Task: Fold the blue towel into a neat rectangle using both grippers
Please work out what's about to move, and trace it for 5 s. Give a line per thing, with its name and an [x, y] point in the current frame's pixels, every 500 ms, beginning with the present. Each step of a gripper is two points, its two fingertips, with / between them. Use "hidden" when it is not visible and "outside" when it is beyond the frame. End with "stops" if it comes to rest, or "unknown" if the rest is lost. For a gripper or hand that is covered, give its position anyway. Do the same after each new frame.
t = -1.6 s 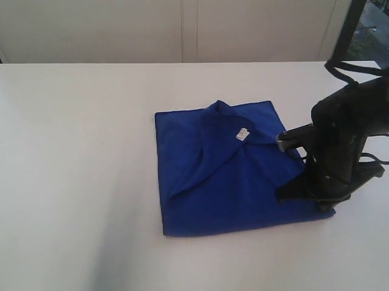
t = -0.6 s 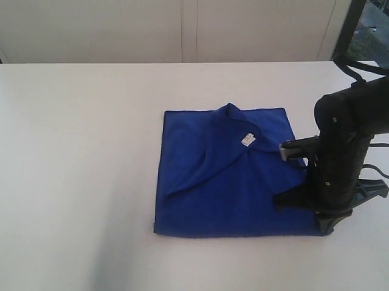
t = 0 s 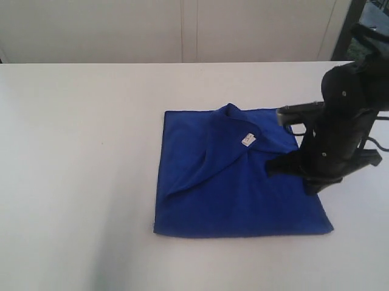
robot's right gripper: [309, 195]/[309, 195] [275, 126]/[275, 126] [252, 130]/[267, 129] [222, 101]/[223, 101] [173, 115]/[181, 115] [232, 108]/[248, 111] [240, 119]/[256, 123] [245, 123]/[251, 124] [250, 112]/[253, 112] [272, 108]/[275, 107] [277, 95]/[279, 94]

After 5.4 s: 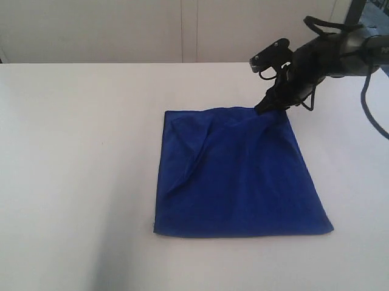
robot's right gripper: [272, 107]/[287, 97] [293, 101]/[312, 96] [269, 88]/[299, 83] [253, 80]/[284, 90] [256, 74]/[289, 78] [263, 30]/[299, 36] [289, 96]/[309, 94] [271, 103]/[285, 101] [288, 108]/[302, 105] [285, 113]/[301, 112] [291, 102]/[292, 102]

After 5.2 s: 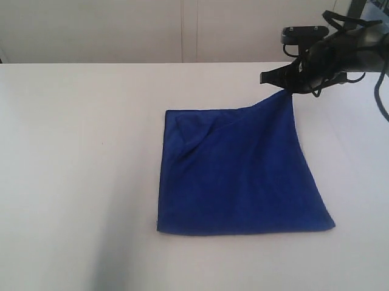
robot's left gripper: outside outside outside outside outside outside [97, 113]/[98, 113] [170, 102]/[172, 102] [169, 108]/[179, 108] [180, 117]/[191, 118] [175, 110]/[187, 112]
robot's right gripper: [289, 89]/[290, 89] [281, 107]/[296, 107] [318, 121]/[320, 121] [332, 210]/[332, 210] [332, 231]/[333, 231] [330, 182]/[330, 182] [315, 157]/[316, 157] [314, 156]/[314, 156] stops

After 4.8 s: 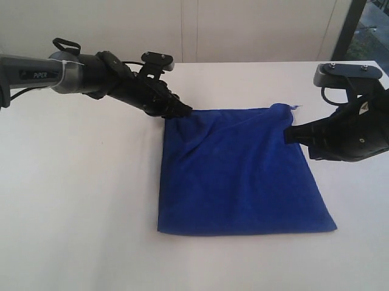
robot's left gripper: [177, 113]/[188, 114] [175, 110]/[187, 112] [177, 114]/[188, 116] [180, 115]/[184, 115] [181, 108]/[183, 109] [181, 108]/[183, 109] [176, 116]/[187, 118] [181, 117]/[182, 117] [180, 106]/[182, 106] [179, 94]/[181, 95] [174, 88]/[175, 89]

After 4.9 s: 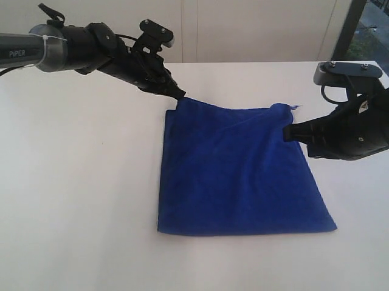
robot's left gripper: [175, 87]/[176, 88] [167, 85]/[169, 86] [165, 76]/[166, 77] [155, 81]/[157, 82] [169, 103]/[180, 105] [176, 102]/[187, 102] [174, 103]/[185, 102] [174, 112]/[185, 111] [173, 110]/[184, 109] [174, 114]/[185, 112] [179, 98]/[181, 98]

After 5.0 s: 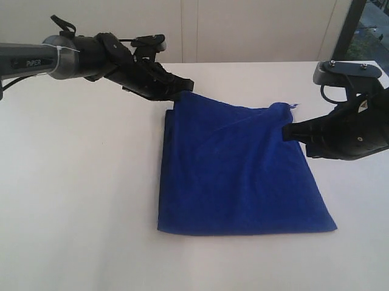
blue towel: [239, 171] [236, 171] [233, 170] stops
robot's left gripper: [179, 98]/[181, 98] [168, 99]/[170, 99] [164, 118]/[174, 116] [151, 96]/[171, 91] [175, 97]/[177, 97] [174, 116]/[175, 116] [174, 116]/[175, 116] [172, 116]/[177, 115] [167, 95]/[182, 94] [167, 146]/[168, 146] [186, 189]/[188, 190]
robot's right gripper: [309, 153]/[310, 153] [309, 153]/[310, 153] [309, 153]/[310, 153] [309, 150]/[309, 150] [285, 128]/[285, 128] [271, 138]/[272, 138] [284, 143]/[285, 143] [290, 121]/[290, 121] [306, 116]/[306, 116] [333, 165]/[333, 165] [333, 161]/[333, 161]

